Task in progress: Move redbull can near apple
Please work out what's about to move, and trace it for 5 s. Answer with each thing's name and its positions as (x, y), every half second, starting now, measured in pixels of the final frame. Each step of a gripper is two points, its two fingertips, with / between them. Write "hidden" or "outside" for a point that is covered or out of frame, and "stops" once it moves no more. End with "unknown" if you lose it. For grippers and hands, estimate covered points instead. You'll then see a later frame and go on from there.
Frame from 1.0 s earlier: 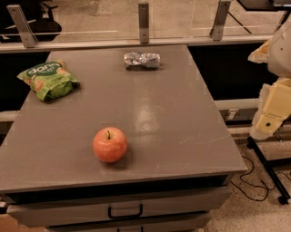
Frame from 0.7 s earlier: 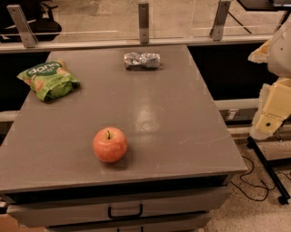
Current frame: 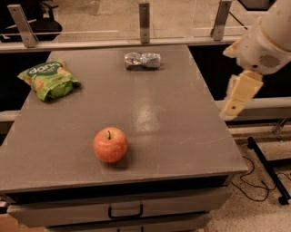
crumpled silver Red Bull can: (142, 61) (142, 61) (142, 61) (142, 61) (142, 61) (139, 61) (137, 59) (134, 63) (133, 76) (135, 90) (137, 103)
robot gripper: (224, 117)/(224, 53) (192, 92)/(200, 43) (165, 74)/(183, 37) (151, 70)/(170, 41) (140, 68)/(159, 45) (141, 67)/(149, 53) (144, 66)/(149, 53) (145, 70)/(147, 55) (147, 82)/(145, 65) (150, 95)/(147, 77) (153, 107)/(148, 89)

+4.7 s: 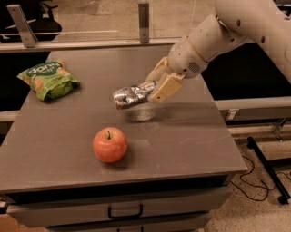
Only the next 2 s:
crumpled silver Red Bull can: (136, 95) (138, 107) (139, 113) (140, 116) (141, 118)
robot gripper: (151, 99)/(147, 81) (154, 111)/(149, 93) (160, 120)/(149, 93) (166, 127)/(149, 89) (173, 134)/(150, 84)

